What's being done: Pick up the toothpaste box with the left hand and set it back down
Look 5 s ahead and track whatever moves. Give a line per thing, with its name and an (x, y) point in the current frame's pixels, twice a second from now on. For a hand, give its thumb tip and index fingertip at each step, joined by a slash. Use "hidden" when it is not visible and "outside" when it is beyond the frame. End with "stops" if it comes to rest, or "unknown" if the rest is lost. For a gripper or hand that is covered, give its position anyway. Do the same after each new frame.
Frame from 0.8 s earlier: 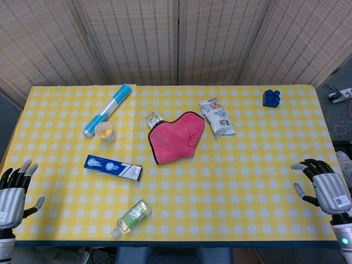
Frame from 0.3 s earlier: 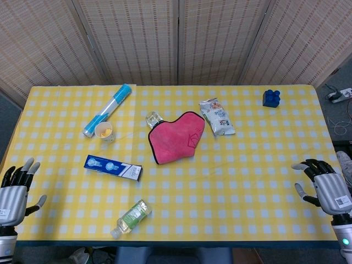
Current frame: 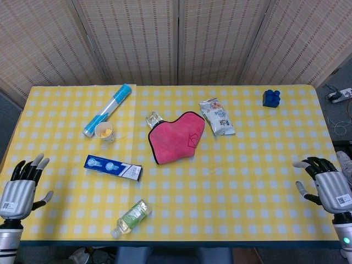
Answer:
blue and white toothpaste box: (113, 168) (113, 168) (113, 168) (113, 168) (112, 167) (105, 165) (90, 162) (70, 158) (51, 155) (83, 169) (104, 181)
left robot hand: (52, 191)/(48, 159) (78, 179)/(85, 149) (89, 177)/(98, 150) (95, 175)/(106, 153) (94, 173)/(103, 155) (86, 170)/(94, 152) (70, 167)/(77, 149) (47, 164)/(53, 146) (24, 162)/(29, 144) (58, 174)/(64, 155) (80, 184)/(88, 165)
right robot hand: (297, 182)/(293, 164) (299, 182)/(295, 163) (302, 183)/(299, 165) (305, 183)/(301, 166) (305, 184)/(301, 166) (304, 184)/(300, 166) (302, 184)/(298, 166) stops

